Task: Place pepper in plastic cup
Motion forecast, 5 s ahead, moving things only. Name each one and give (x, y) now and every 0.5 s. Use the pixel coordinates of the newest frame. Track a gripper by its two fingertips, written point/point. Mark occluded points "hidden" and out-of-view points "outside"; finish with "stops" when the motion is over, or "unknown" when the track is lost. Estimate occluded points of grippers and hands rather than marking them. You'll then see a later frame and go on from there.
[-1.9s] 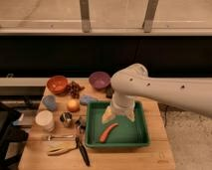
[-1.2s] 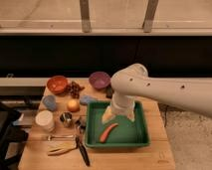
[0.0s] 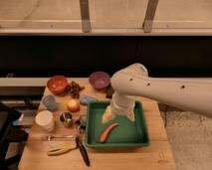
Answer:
red chili pepper: (107, 132) (107, 132) (107, 132) (107, 132) (107, 132) (108, 133) (107, 129) (102, 116) (88, 101) (80, 96) (79, 96)
robot's right gripper: (107, 121)/(133, 118) (105, 122)/(130, 121) (102, 123)/(126, 123) (99, 126)/(122, 126) (101, 130)/(123, 130) (104, 131)/(115, 132) (108, 129)/(109, 129) (105, 113)/(106, 113) (88, 97)/(89, 97) (81, 93)/(82, 93) (79, 92)/(80, 92)

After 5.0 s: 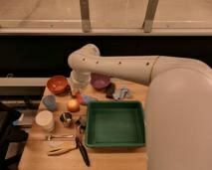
red chili pepper: (79, 96) (65, 93) (55, 93) (55, 93) (51, 93) (46, 92) (46, 94) (47, 95) (49, 96) (50, 97) (50, 98)
robot's right gripper: (79, 92)/(80, 92) (66, 90)/(67, 90) (55, 89)/(56, 89) (55, 89)/(57, 88) (50, 88)/(51, 88) (46, 88)/(47, 87) (45, 90)/(46, 90) (46, 91)/(47, 90) (49, 92)/(50, 91) (49, 94)/(52, 93) (44, 96)/(55, 92)

